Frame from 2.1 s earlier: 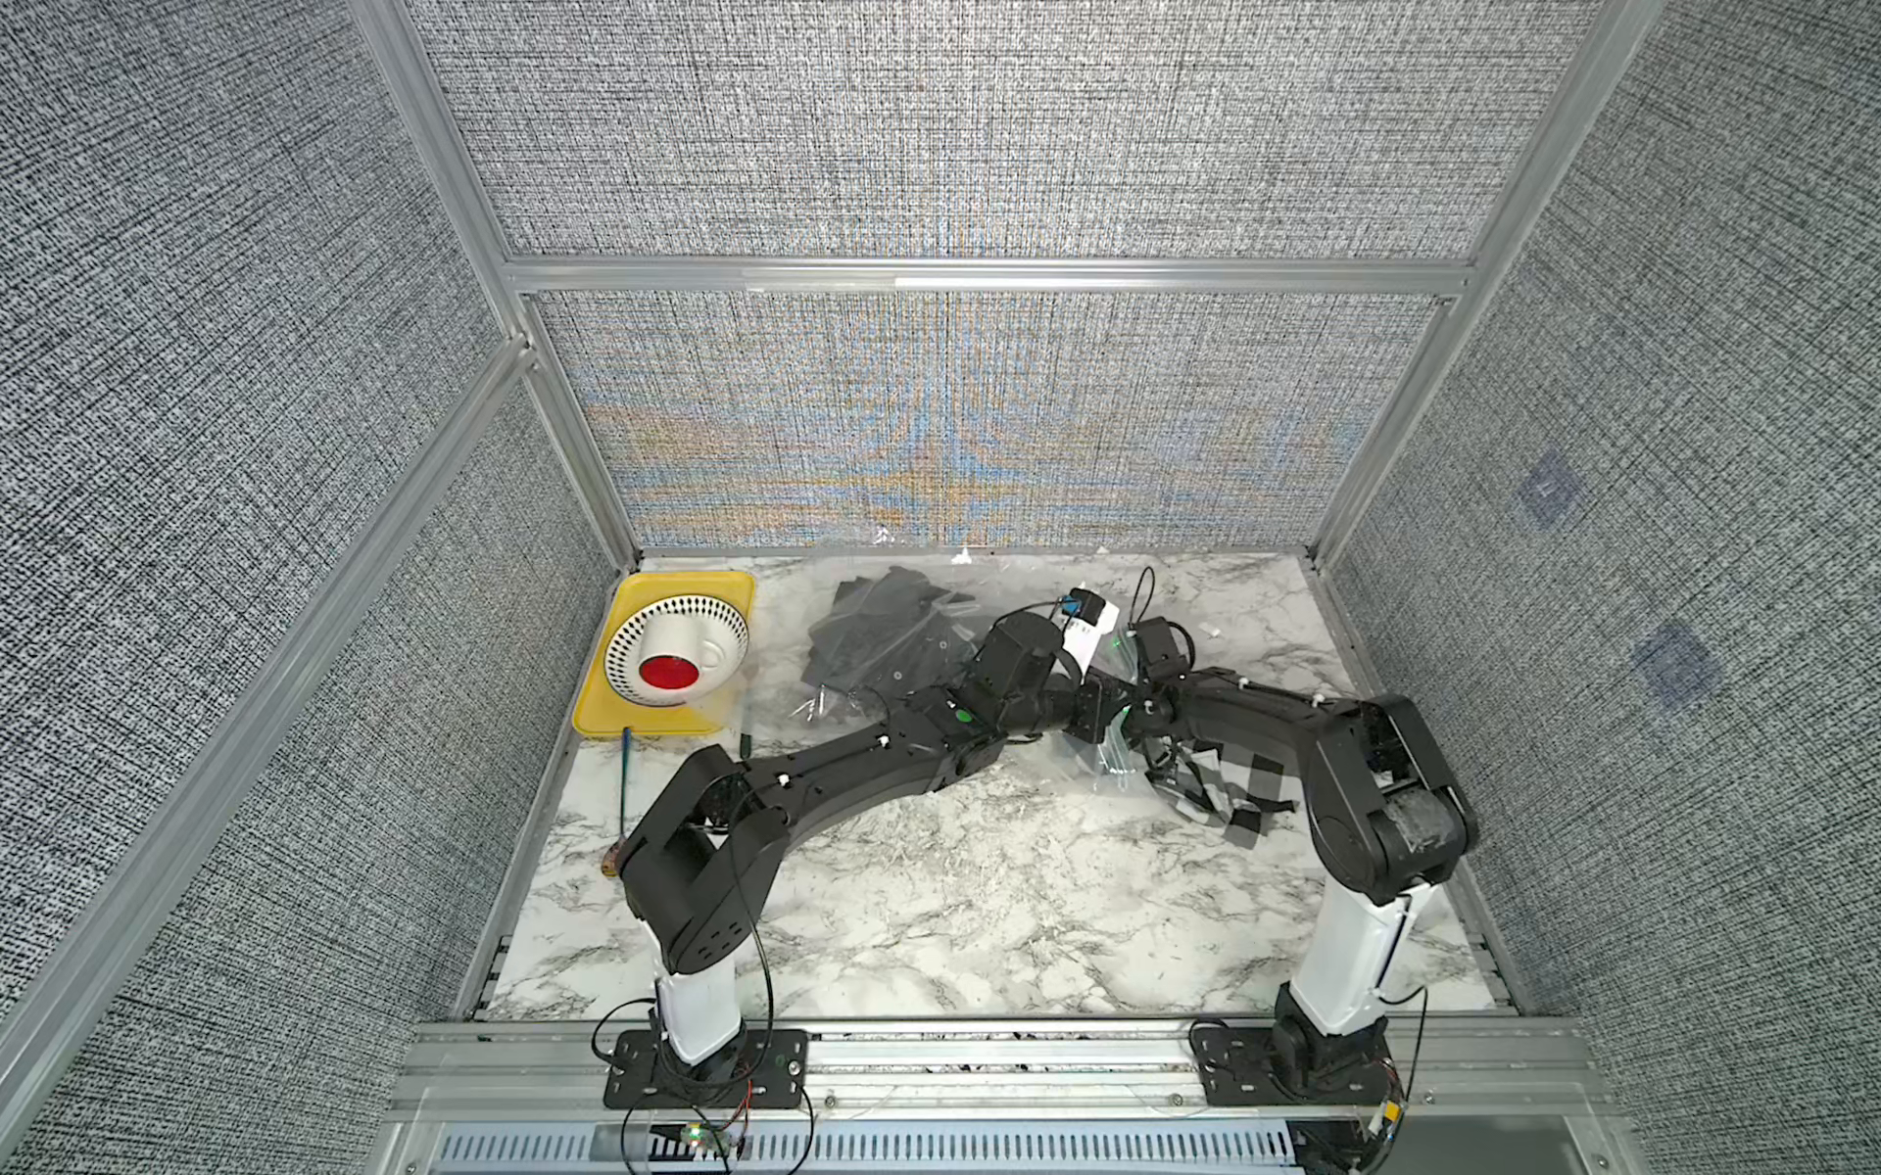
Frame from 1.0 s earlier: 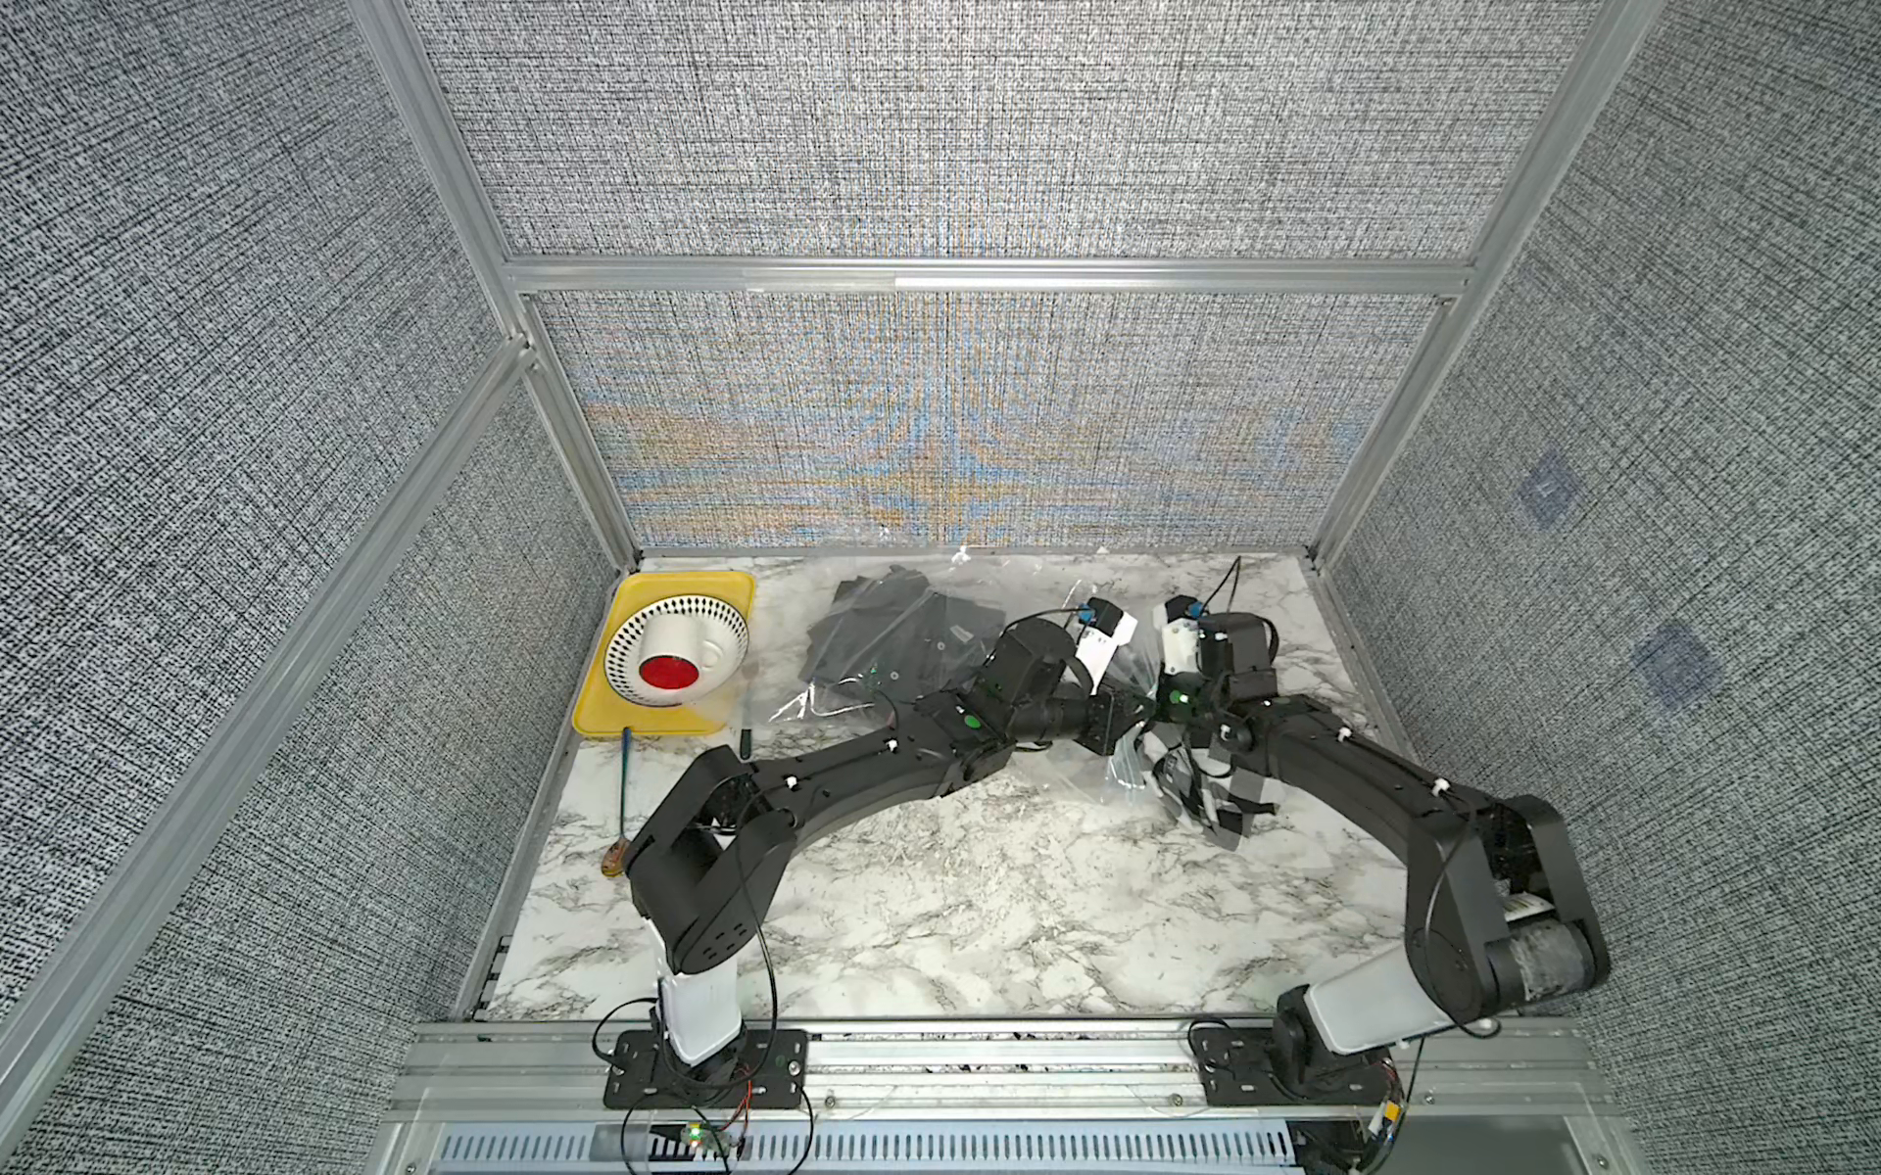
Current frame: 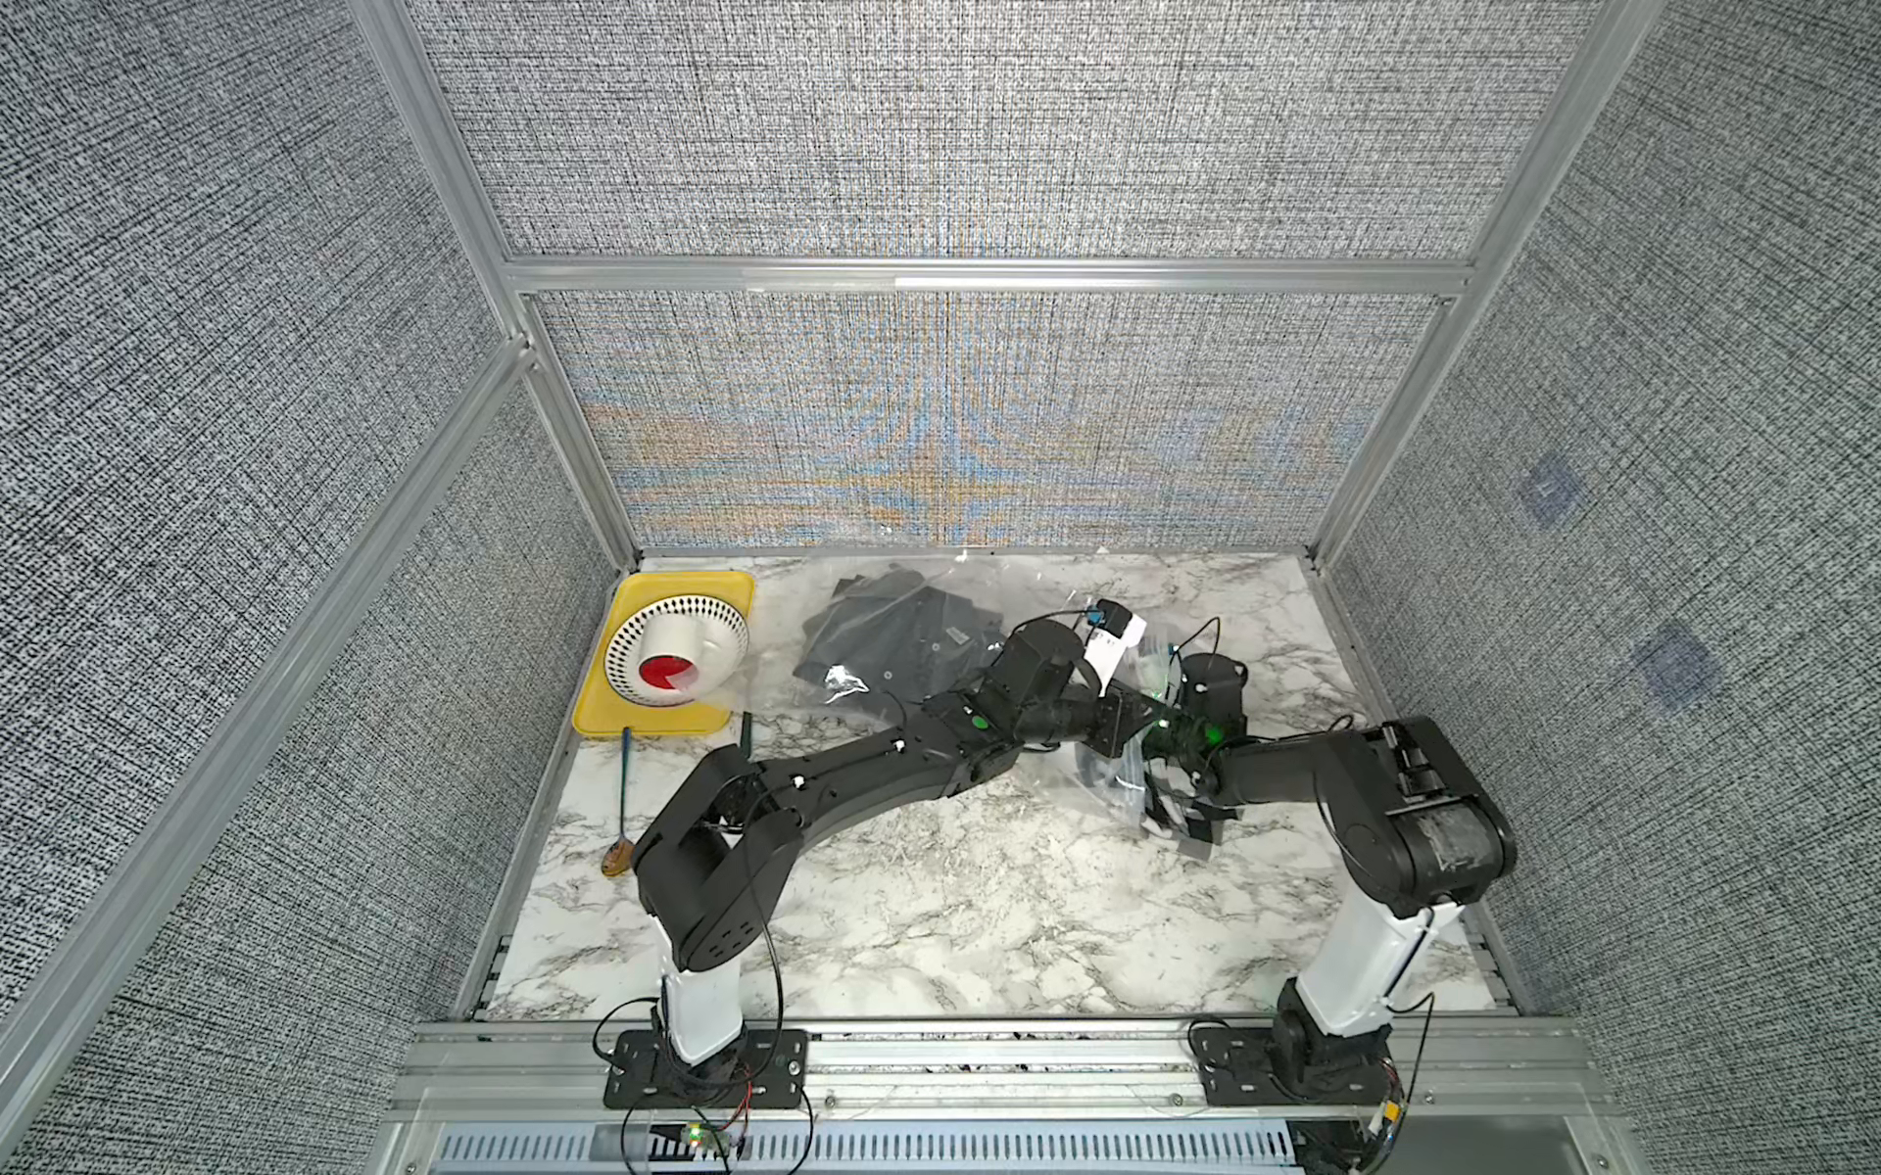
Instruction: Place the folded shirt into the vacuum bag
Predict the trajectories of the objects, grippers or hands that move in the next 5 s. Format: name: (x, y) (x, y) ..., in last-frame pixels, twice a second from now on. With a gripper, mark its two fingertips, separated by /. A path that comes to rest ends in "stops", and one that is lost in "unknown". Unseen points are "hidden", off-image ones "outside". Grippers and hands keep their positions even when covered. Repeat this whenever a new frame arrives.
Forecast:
black and white plaid shirt: (1167, 778) (1137, 762) (1113, 736) (1081, 702) (1059, 666) (1034, 641) (1005, 632) (973, 637) (968, 668) (973, 702) (958, 716)
dark gray folded garment: (896, 640) (896, 643) (896, 646) (896, 649) (896, 646) (896, 646) (896, 651) (892, 674) (890, 696) (890, 711) (882, 720)
robot's left gripper: (1162, 712)/(1162, 712) (1169, 717)/(1169, 717) (1175, 718)/(1175, 718) (1184, 722)/(1184, 722) (1188, 721)/(1189, 721) (1185, 728)/(1185, 728) (1203, 752)/(1203, 752) (1198, 768)/(1198, 768) (1191, 763)/(1191, 763) (1164, 731)/(1164, 731) (1163, 742)/(1164, 742)
robot's right gripper: (1064, 704)/(1067, 706) (1043, 694)/(1045, 698) (1025, 674)/(1026, 678) (1014, 670)/(1015, 674) (1012, 627)/(1012, 631) (1002, 591)/(1002, 594) (966, 579)/(966, 582) (930, 604)/(930, 606) (916, 628)/(918, 631) (929, 660)/(933, 662) (902, 650)/(903, 652)

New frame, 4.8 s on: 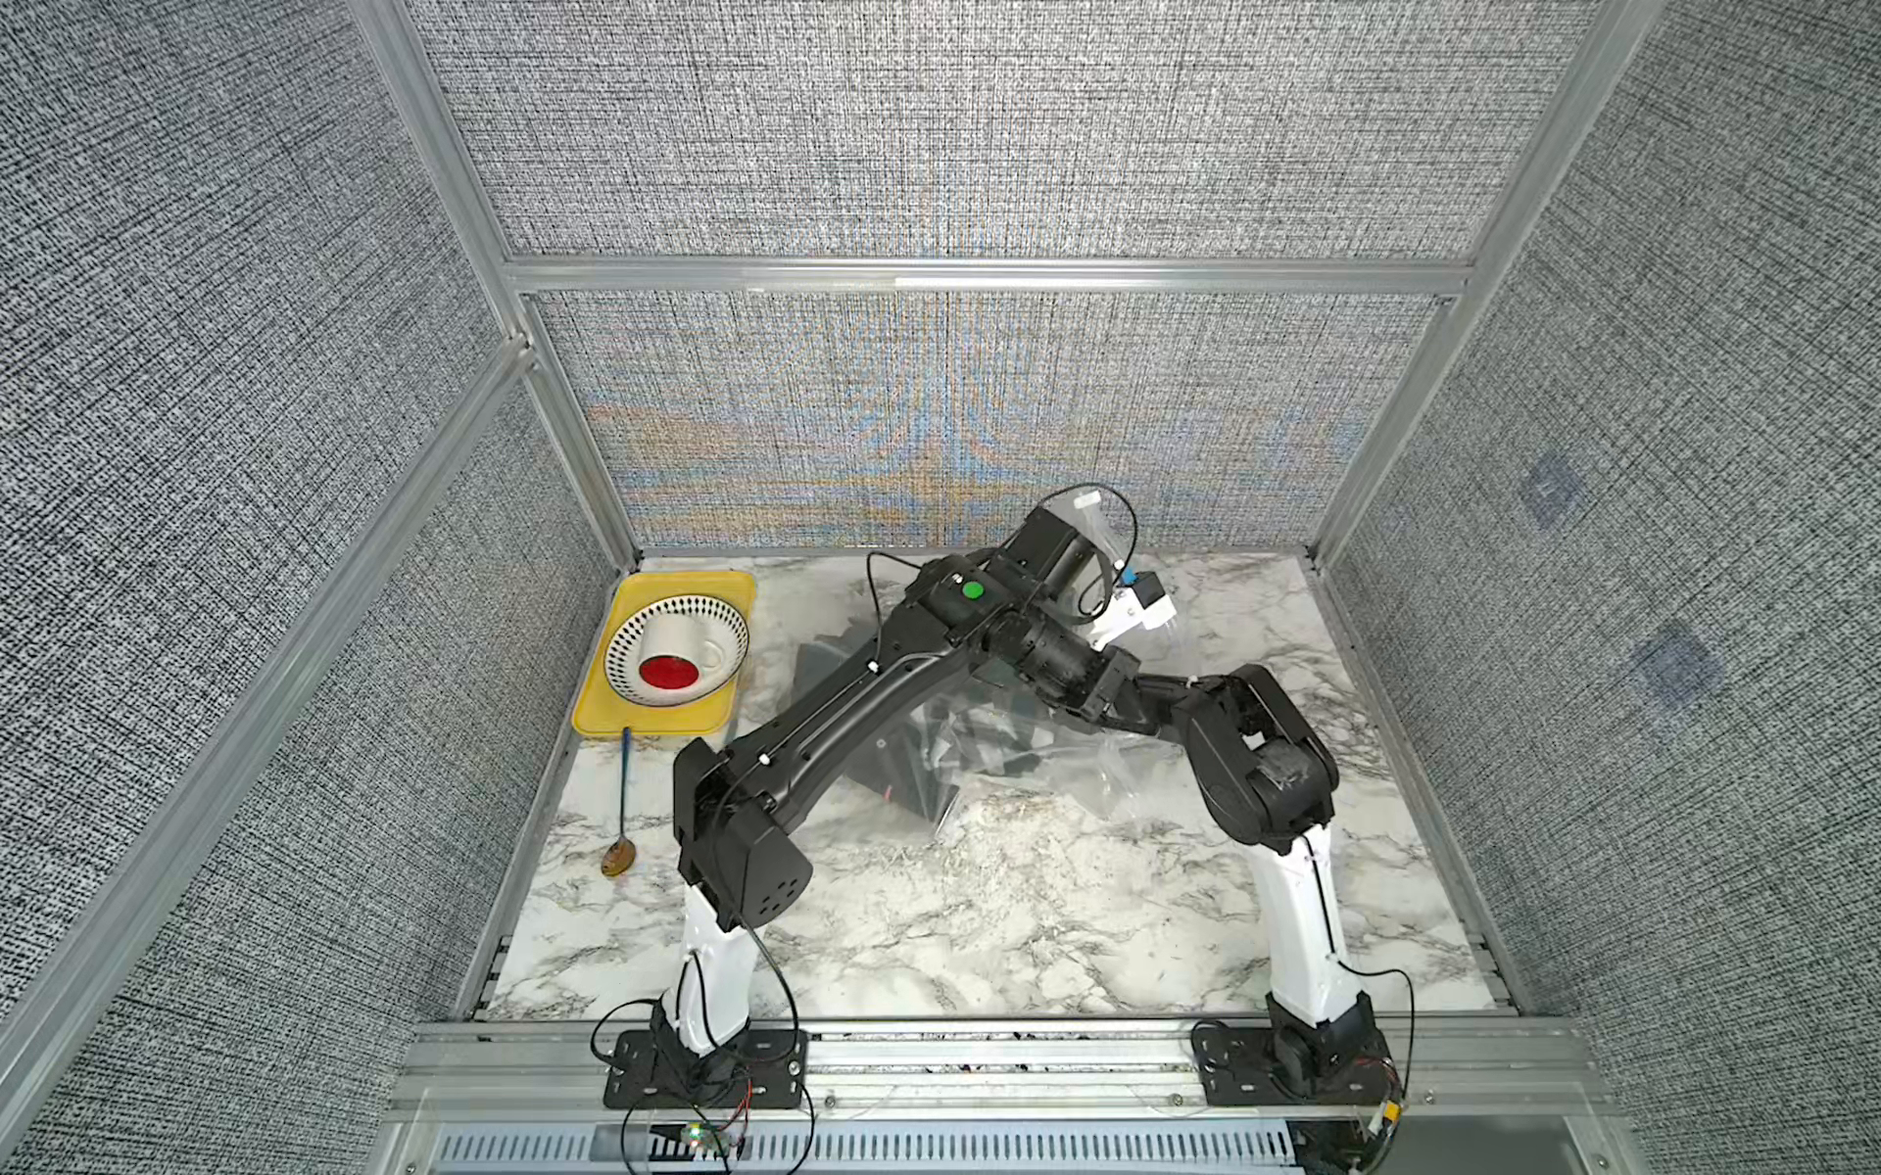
black and white plaid shirt: (976, 723) (922, 702) (885, 693) (873, 699) (879, 711) (923, 752) (920, 748) (918, 744) (915, 743) stops
clear plastic vacuum bag: (985, 684) (960, 679) (937, 677) (920, 681) (929, 690) (970, 711) (977, 707) (983, 703) (985, 709) (973, 706) (970, 705)
dark gray folded garment: (890, 720) (866, 720) (848, 721) (843, 723) (846, 734) (873, 761) (876, 757) (878, 753) (879, 752) (874, 750) hidden
robot's left gripper: (1159, 728)/(1159, 728) (1158, 763)/(1159, 763) (1133, 786)/(1133, 786) (1101, 795)/(1101, 795) (1117, 797)/(1118, 797) (1175, 781)/(1175, 781) (1172, 745)/(1172, 745) (1217, 645)/(1217, 646) (1228, 679)/(1228, 679) (1218, 691)/(1218, 691) (1209, 694)/(1209, 694)
robot's right gripper: (907, 655)/(909, 657) (885, 628)/(886, 631) (839, 638)/(840, 642) (819, 681)/(822, 683) (820, 693)/(832, 699) (878, 693)/(894, 705) (900, 726)/(916, 735) (897, 735)/(901, 737) (882, 732)/(892, 737) (854, 697)/(855, 698) (847, 725)/(852, 728)

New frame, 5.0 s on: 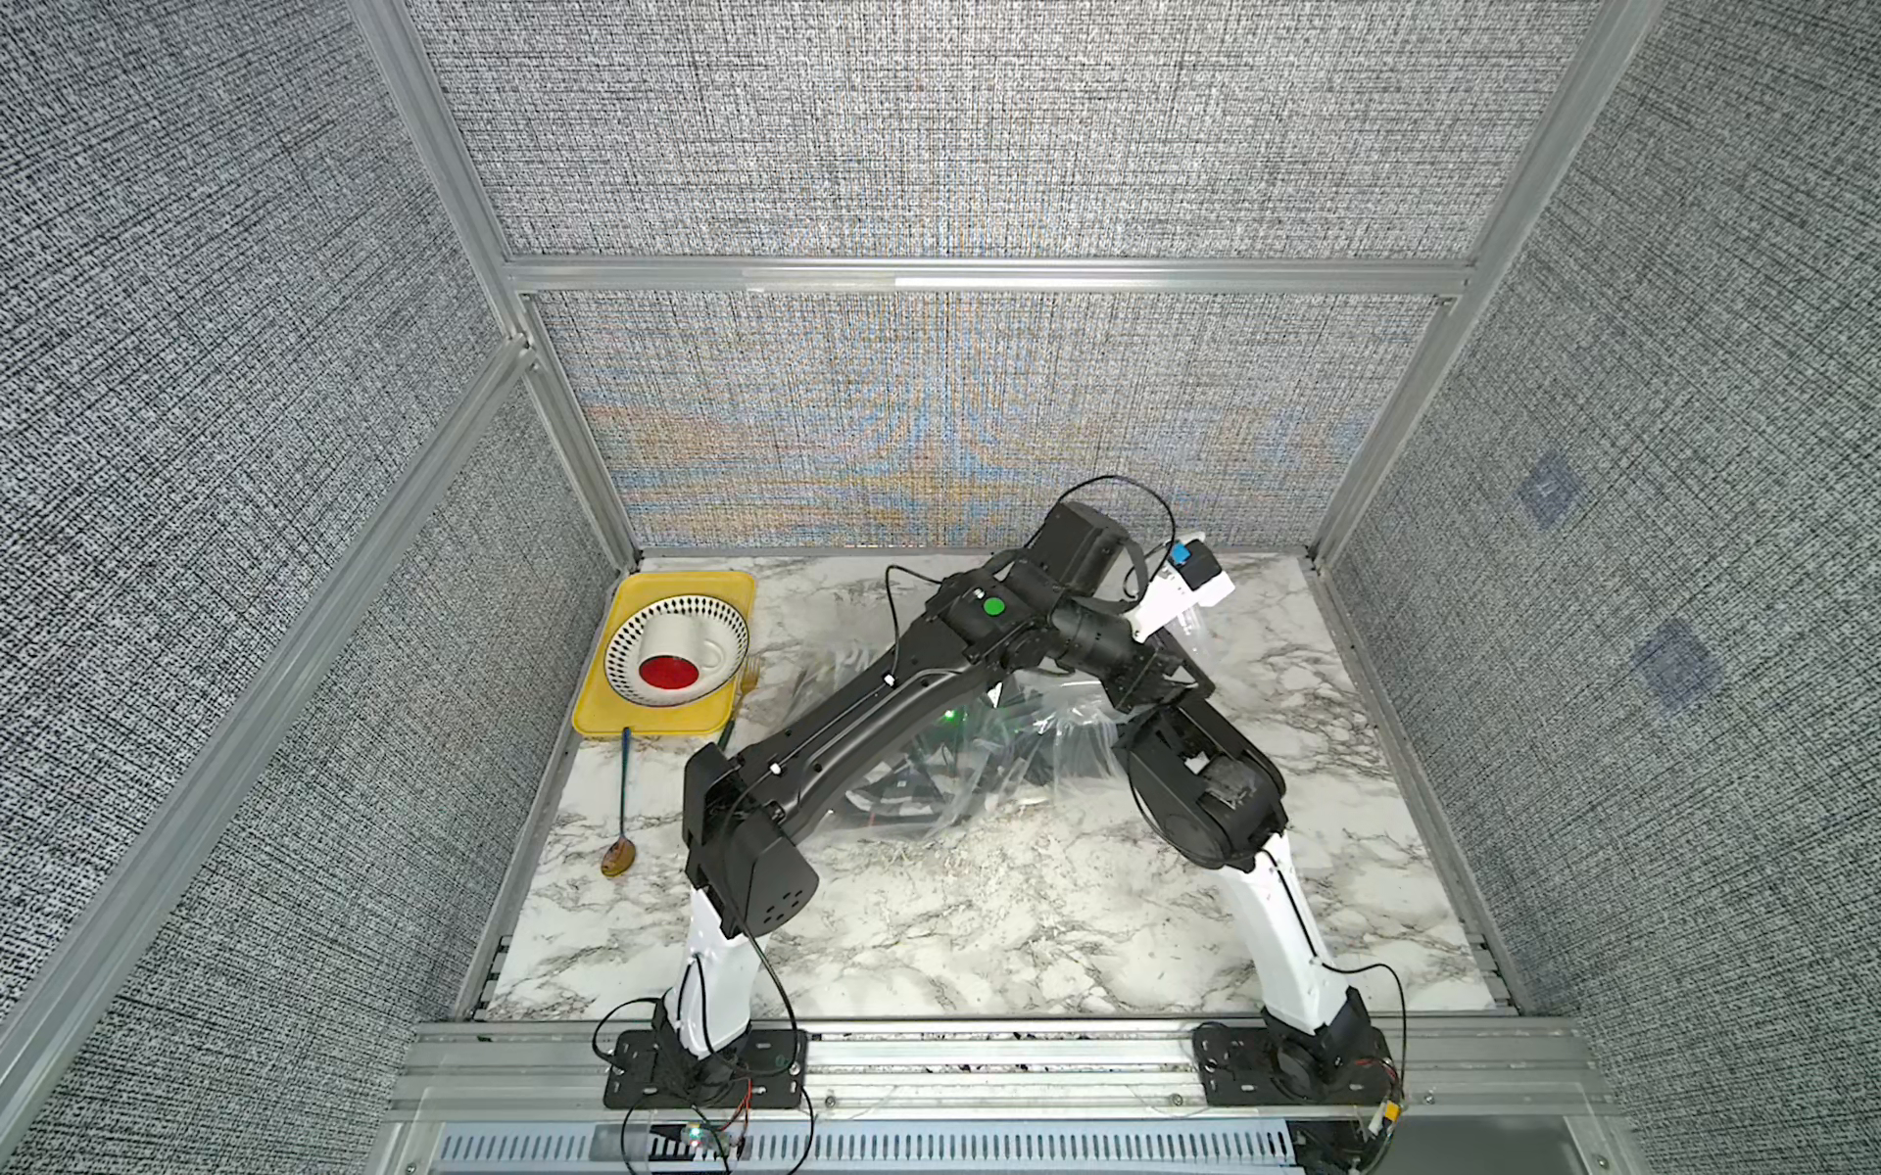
clear plastic vacuum bag: (970, 705) (968, 703) (974, 706) (985, 711) (982, 700) (979, 689) (982, 690) (985, 690) (991, 693) (1001, 695) (1016, 703)
robot's right gripper: (846, 720)/(851, 723) (847, 674)/(851, 680) (870, 683)/(881, 694) (904, 736)/(921, 744) (879, 698)/(894, 708) (902, 684)/(920, 698) (946, 701)/(961, 712) (1004, 704)/(1015, 713) (1055, 713)/(1064, 722) (1100, 697)/(1109, 706) (1165, 701)/(1174, 711)

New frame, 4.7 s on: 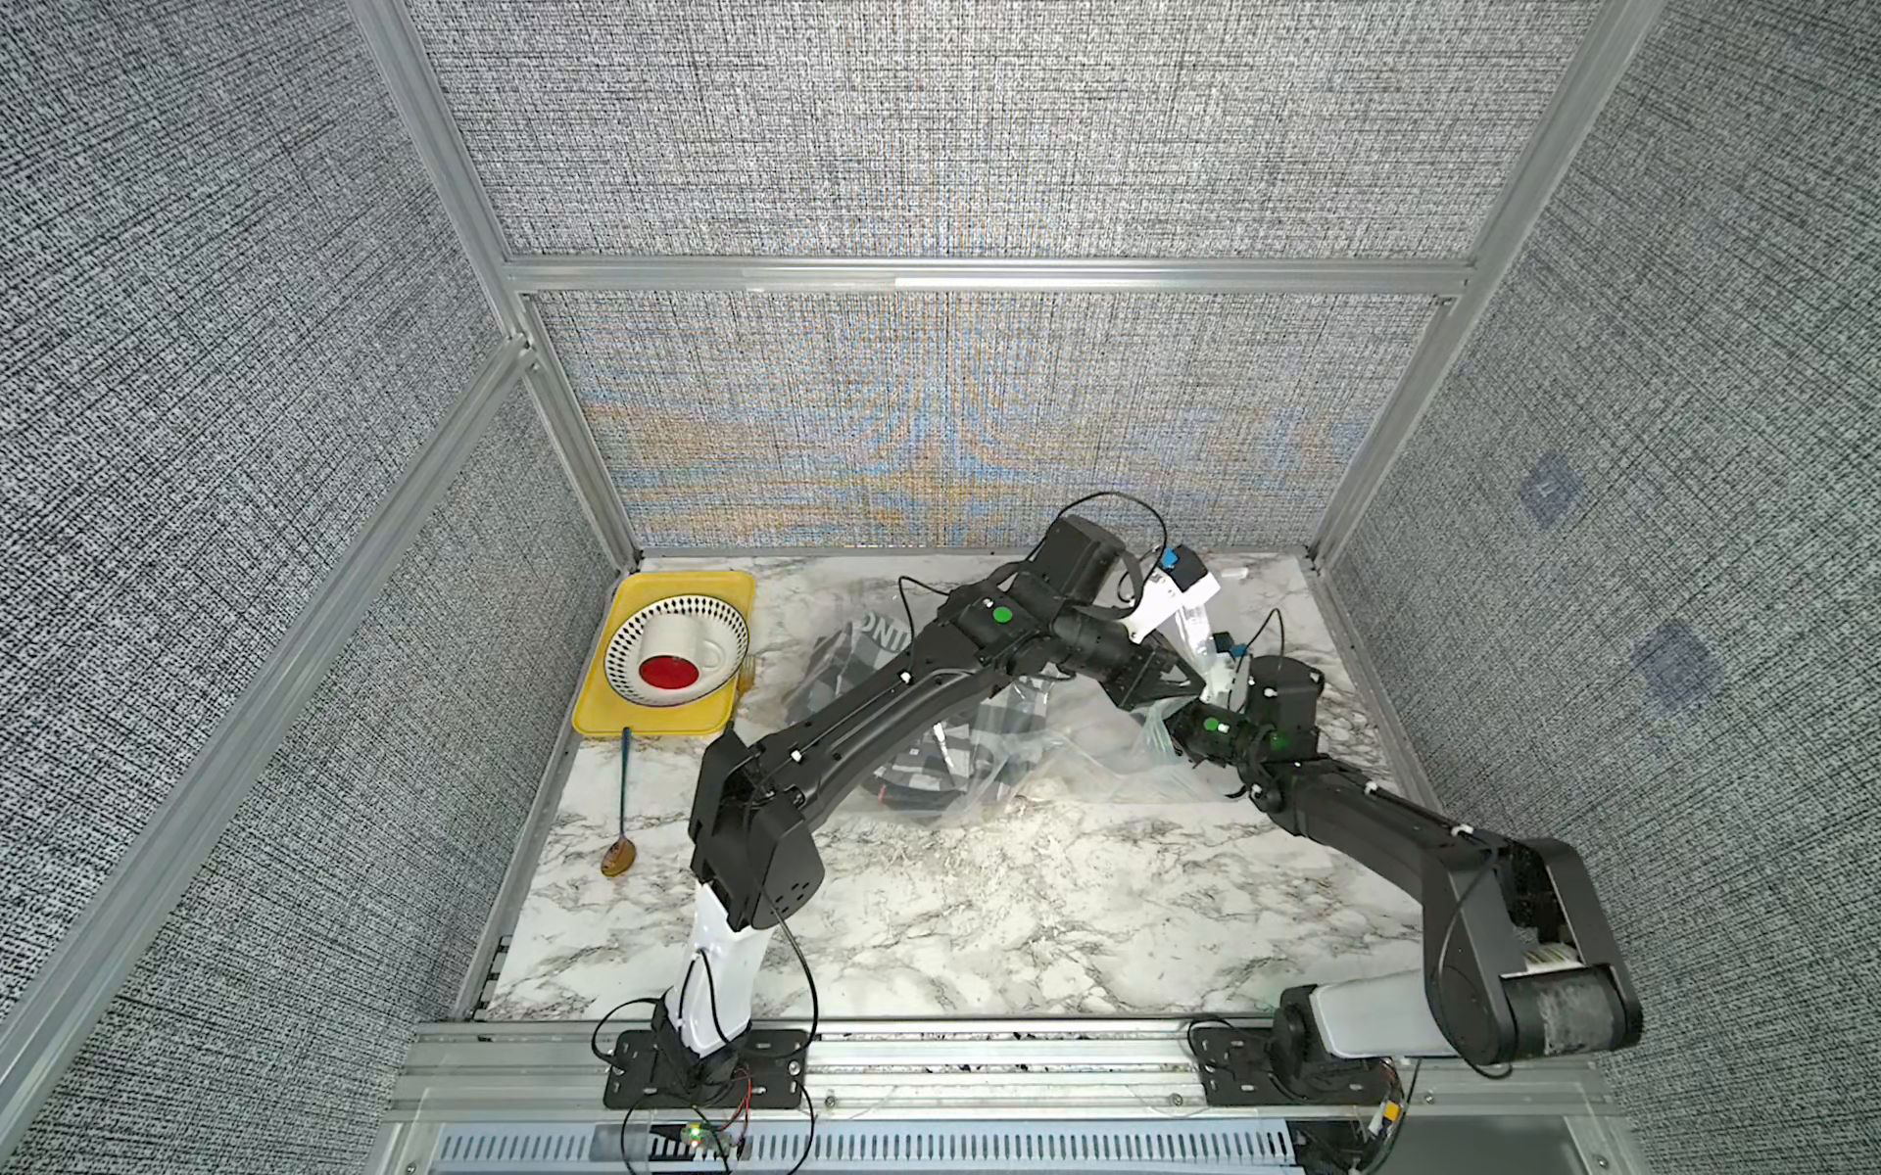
clear plastic vacuum bag: (1005, 696) (1022, 706) (1035, 720) (1040, 750) (1039, 764) (1030, 754) stops
robot's left gripper: (1199, 687)/(1200, 687) (1197, 689)/(1215, 707) (1089, 656)/(1130, 681) (941, 675)/(986, 680) (893, 664)/(936, 665) (837, 657)/(877, 652) (867, 704)/(911, 694) (863, 735)/(908, 724) (843, 772)/(890, 759) (847, 757)/(893, 745) (860, 665)/(907, 656)
robot's right gripper: (1118, 693)/(1127, 703) (1161, 704)/(1171, 715) (1217, 724)/(1226, 737) (1275, 717)/(1286, 731) (1240, 680)/(1254, 691) (1106, 679)/(1120, 683) (987, 613)/(996, 620) (969, 693)/(977, 702) (1001, 715)/(1009, 724) (1031, 715)/(1038, 725) (1062, 716)/(1072, 727)

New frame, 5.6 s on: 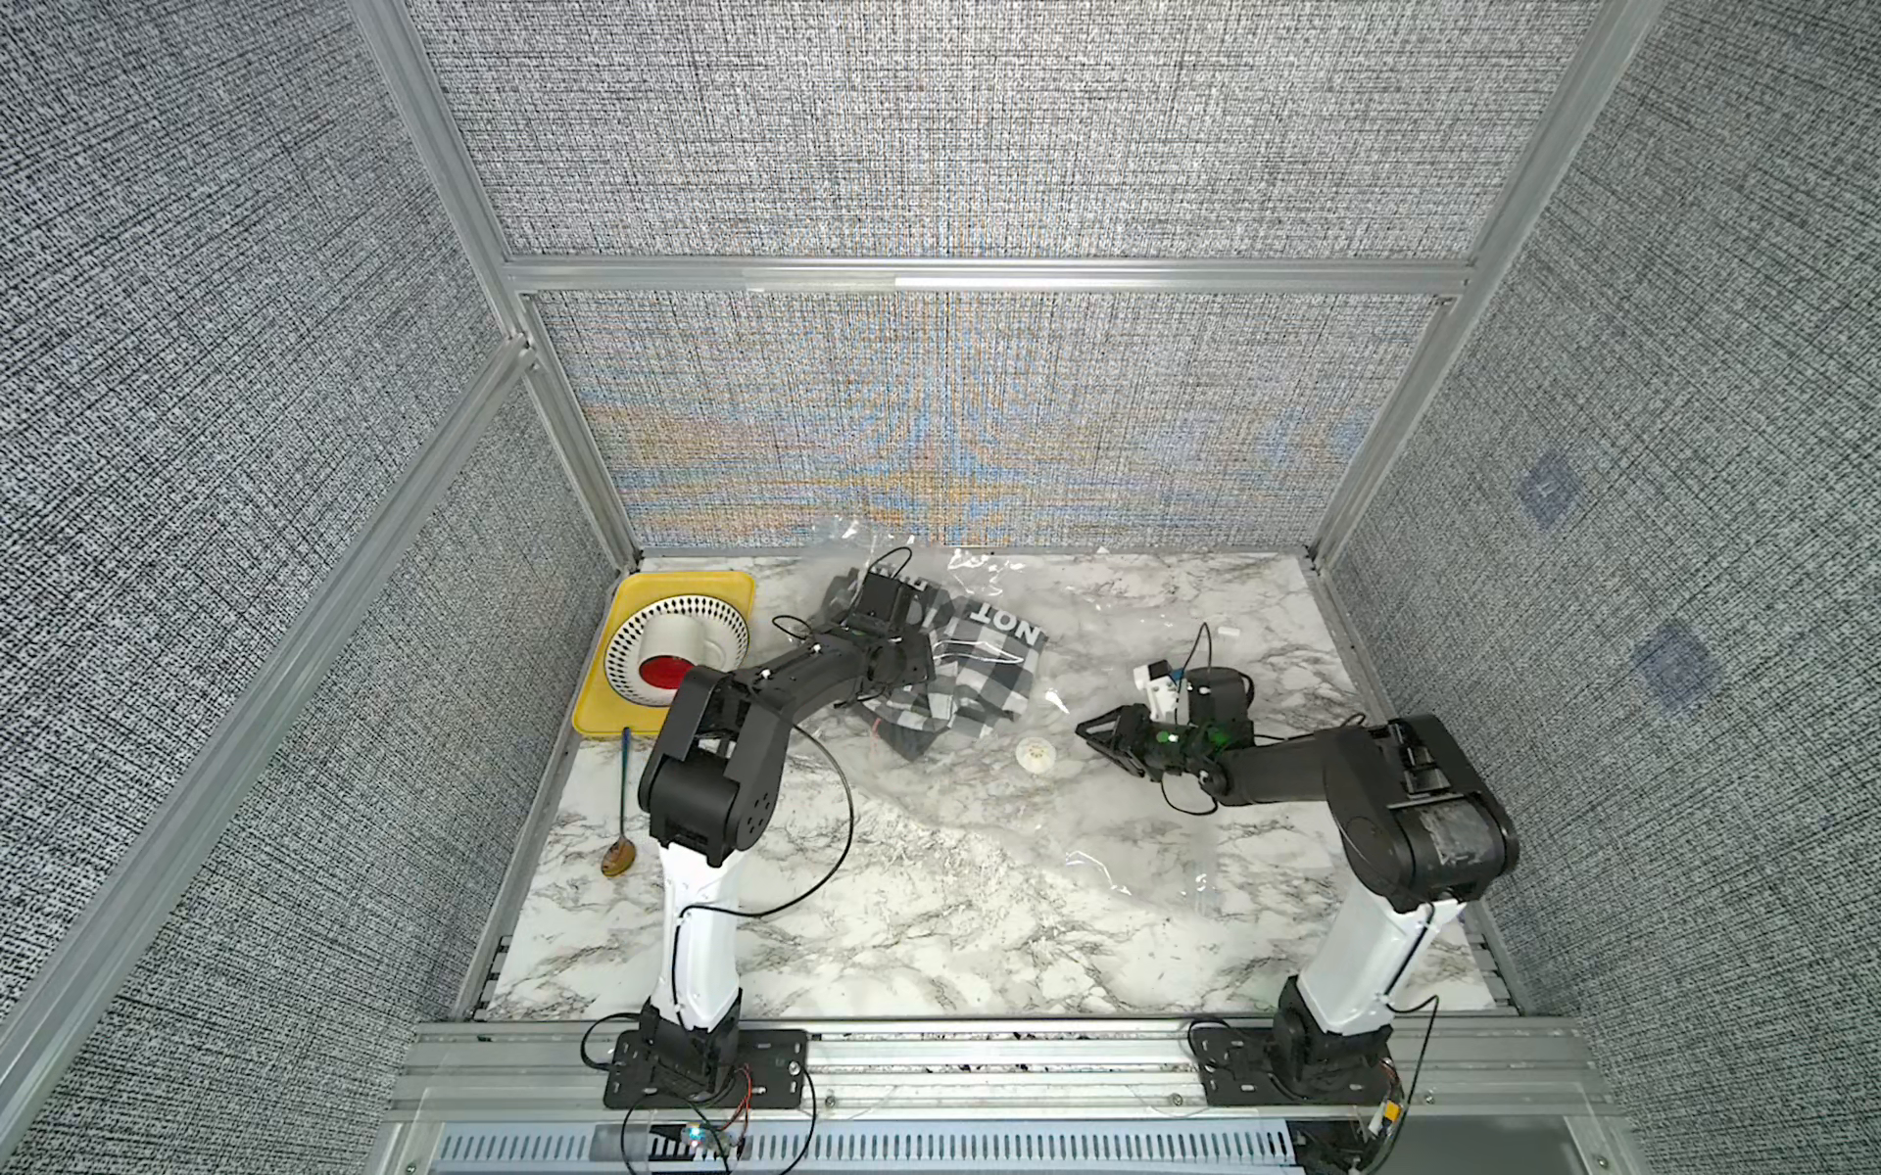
robot's left gripper: (882, 675)/(926, 667) (885, 626)/(928, 620) (1007, 646)/(1052, 648) (1034, 715)/(1077, 719) (1024, 731)/(1067, 736) (1080, 747)/(1122, 754) (1087, 691)/(1128, 693) (1084, 598)/(1128, 588) (1095, 607)/(1137, 578) (1109, 627)/(1143, 582) (1133, 648)/(1152, 626)
robot's right gripper: (1078, 727)/(1088, 738) (1146, 751)/(1157, 764) (1267, 702)/(1280, 721) (1275, 665)/(1290, 691) (1244, 659)/(1259, 684) (1213, 669)/(1224, 687) (1224, 684)/(1225, 686) (1201, 644)/(1203, 644) (1149, 671)/(1152, 671) (1141, 685)/(1144, 684) (1138, 682)/(1140, 681)

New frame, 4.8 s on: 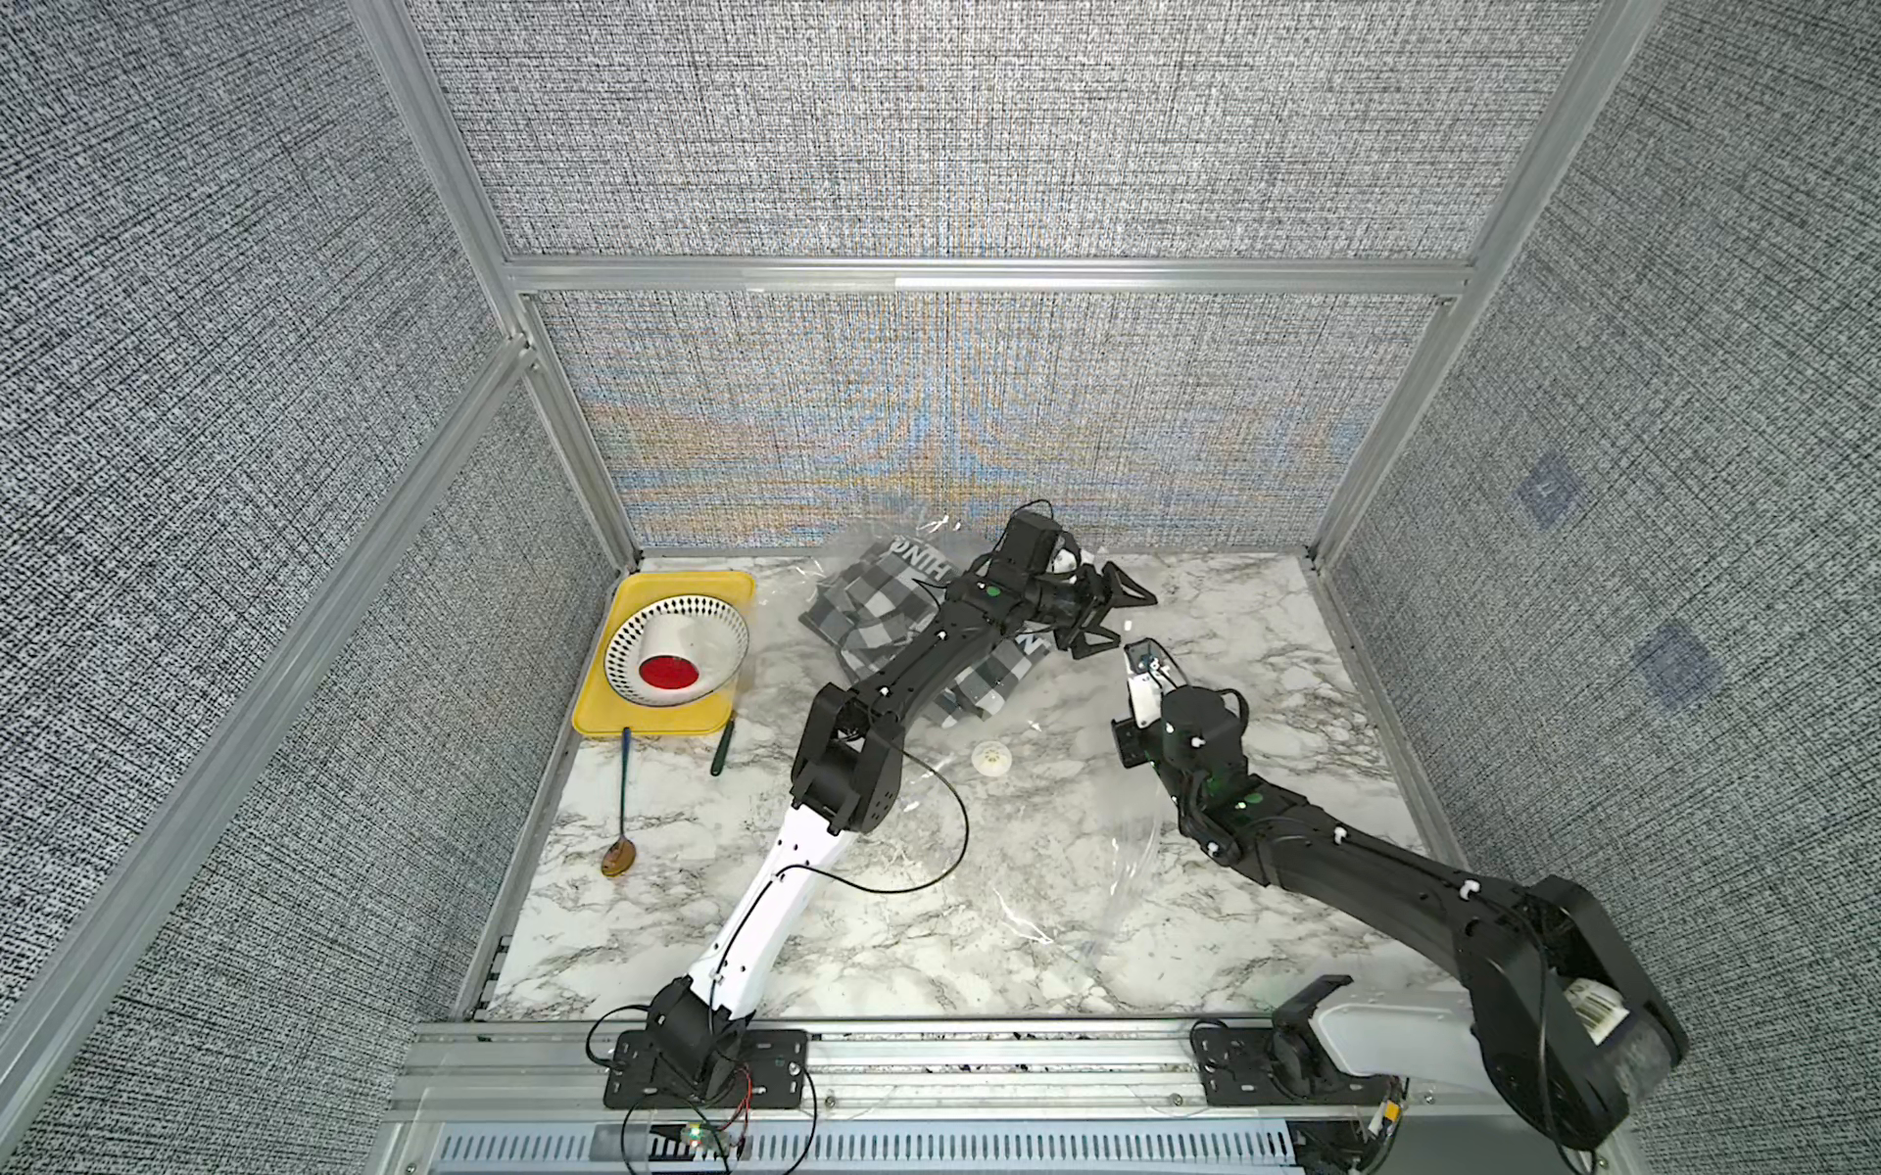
robot's left gripper: (1127, 639)/(1156, 601) (1127, 630)/(1135, 620) (1124, 611)/(1124, 611) (1116, 619)/(1135, 596) (1125, 630)/(1148, 601) (1120, 629)/(1131, 616) (1125, 623)/(1125, 622) (1114, 600)/(1114, 600) stops
robot's right gripper: (1131, 684)/(1133, 684) (1145, 683)/(1147, 682) (1145, 692)/(1147, 691) (1148, 689)/(1150, 688) (1127, 690)/(1130, 689) (1145, 688)/(1147, 687) (1136, 691)/(1147, 688) (1093, 643)/(1137, 631) (1095, 606)/(1128, 597) (1093, 621)/(1110, 615) (1099, 626)/(1104, 624)

